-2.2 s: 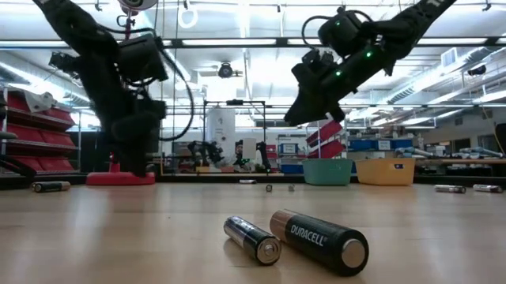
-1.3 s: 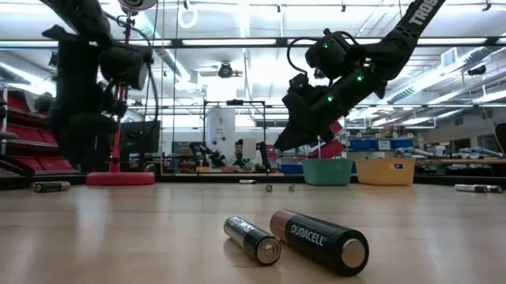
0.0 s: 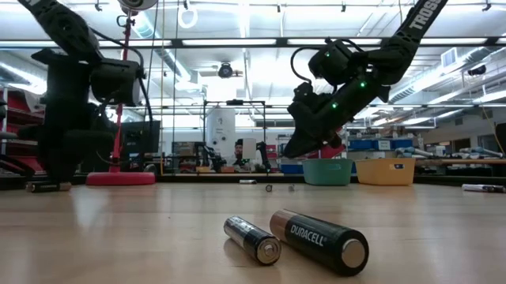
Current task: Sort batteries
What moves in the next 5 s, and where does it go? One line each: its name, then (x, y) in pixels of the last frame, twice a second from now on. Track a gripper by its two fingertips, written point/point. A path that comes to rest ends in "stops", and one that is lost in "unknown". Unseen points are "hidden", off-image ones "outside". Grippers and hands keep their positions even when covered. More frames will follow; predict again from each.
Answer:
small dark battery: (40, 187) (148, 142) (237, 118) (292, 125) (315, 129) (313, 136) hidden hidden hidden hidden hidden
robot's left gripper: (61, 186)/(64, 187) (164, 142)/(167, 141) (246, 102)/(249, 100) (299, 117)/(301, 115) (320, 126)/(322, 125) (315, 130)/(319, 128) (317, 130)/(323, 125) (316, 118)/(321, 110) (247, 148)/(250, 143) (185, 154)/(189, 150) (121, 183)/(125, 182)
robot's right gripper: (284, 155)/(288, 156) (291, 163)/(295, 165) (315, 128)/(319, 129) (347, 120)/(351, 120) (358, 124)/(363, 123) (357, 123)/(362, 123) (356, 123)/(361, 122) (356, 122)/(361, 122) (359, 126)/(364, 125) (354, 132)/(359, 132) (292, 104)/(295, 107)

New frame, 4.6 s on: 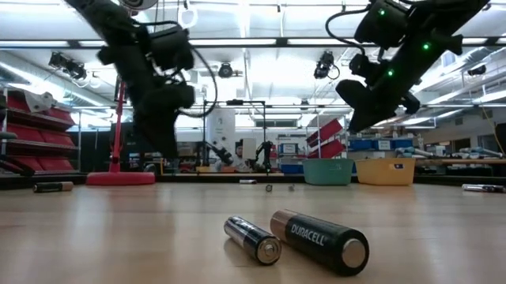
black and copper battery: (53, 187) (53, 187) (49, 187) (45, 187) (47, 188) (94, 179) (201, 133) (238, 90) (244, 78) (245, 77) (245, 82)
robot's left gripper: (170, 160)/(175, 157) (109, 184)/(113, 184) (84, 183)/(86, 186) (52, 187)/(53, 191) (59, 192)/(60, 194) (119, 178)/(121, 179) (211, 130)/(213, 129) (246, 74)/(248, 71) (247, 72)/(249, 68) (248, 69)/(250, 65) (251, 79)/(253, 75)
robot's right gripper: (350, 130)/(355, 130) (286, 111)/(290, 114) (281, 139)/(286, 143) (277, 131)/(282, 135) (276, 131)/(281, 135) (272, 124)/(277, 129) (269, 120)/(274, 127) (262, 91)/(268, 98) (249, 66)/(254, 75) (244, 70)/(249, 79) (240, 87)/(241, 89)

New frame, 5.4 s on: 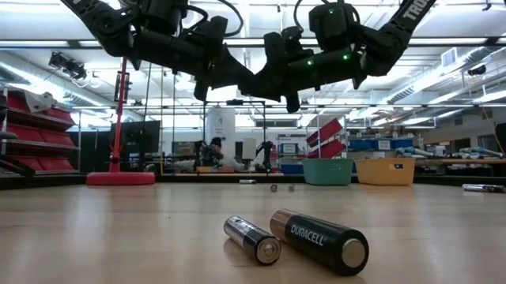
black and copper battery: (244, 85) (248, 90) (253, 102) (267, 121) (290, 142) (301, 148) hidden hidden hidden hidden hidden
small metal-capped battery: (274, 188) (282, 188) stops
robot's left gripper: (251, 80)/(253, 75) (249, 80)/(254, 72) (246, 83)/(254, 71) (232, 76)/(238, 66) (222, 93)/(225, 84) (217, 103)/(221, 94) (219, 99)/(222, 91) (216, 105)/(219, 99) (209, 108)/(212, 102) (221, 104)/(221, 95) (241, 119)/(242, 110)
robot's right gripper: (240, 88)/(242, 90) (243, 94)/(245, 96) (246, 102)/(248, 104) (260, 126)/(262, 127) (287, 149)/(290, 150) (311, 152)/(314, 152) (312, 155)/(322, 155) (318, 120)/(326, 121) (379, 129)/(388, 136) (461, 113)/(463, 126) outside

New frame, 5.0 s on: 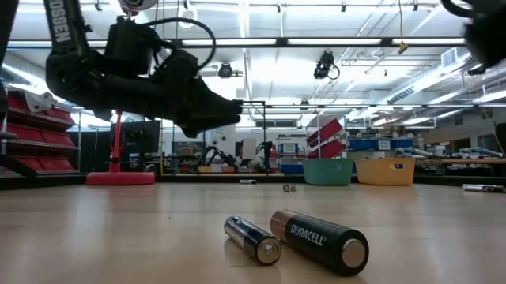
robot's left gripper: (241, 119)/(242, 110) (271, 122)/(275, 112) (272, 118)/(277, 109) (272, 118)/(277, 109) (272, 118)/(277, 110) (271, 119)/(276, 110) (271, 119)/(277, 110) (272, 119)/(277, 109) (270, 126)/(274, 116) (265, 142)/(269, 136) (265, 145)/(269, 137)
robot's right gripper: outside outside outside outside outside outside outside outside (400, 137)/(401, 138) (322, 123)/(324, 124) (318, 142)/(323, 141)

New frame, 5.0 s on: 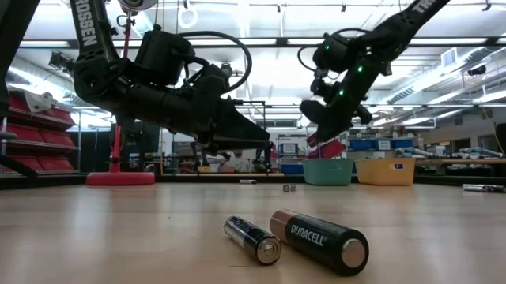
robot's left gripper: (265, 145)/(269, 137) (262, 134)/(264, 124) (206, 114)/(203, 101) (96, 155)/(90, 140) outside outside outside outside (36, 177)/(34, 177) (180, 69)/(182, 65) (224, 27)/(226, 20)
robot's right gripper: (318, 142)/(323, 141) (313, 138)/(320, 137) (291, 114)/(299, 114) (279, 83)/(286, 86) (249, 100)/(258, 102) (239, 117)/(248, 119) (233, 100)/(242, 103) (230, 98)/(239, 102) (215, 90)/(222, 100) (214, 88)/(221, 100) (212, 54)/(219, 65)

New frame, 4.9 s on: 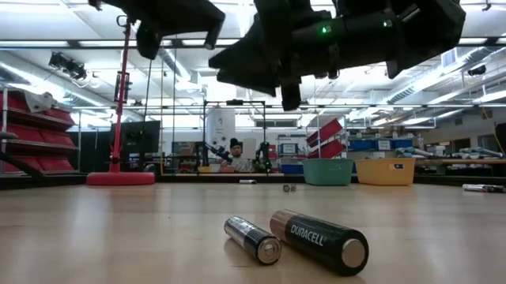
dark battery: (213, 34) (217, 39) (216, 39) (252, 76) (288, 113) hidden hidden hidden hidden hidden hidden
robot's left gripper: (221, 25)/(223, 19) (226, 29)/(228, 23) (226, 29)/(228, 23) (206, 31)/(212, 16) (163, 50)/(168, 42) (140, 111)/(144, 108) (116, 149)/(117, 144) (63, 174)/(51, 163) outside outside outside
robot's right gripper: (212, 62)/(219, 73) (211, 32)/(217, 45) (211, 42)/(212, 45) (218, 75)/(220, 77) (283, 119)/(286, 119) (318, 151)/(322, 150) (310, 149)/(321, 149) (261, 110)/(271, 115) (255, 92)/(265, 98) (254, 88)/(264, 95) (249, 77)/(259, 85)

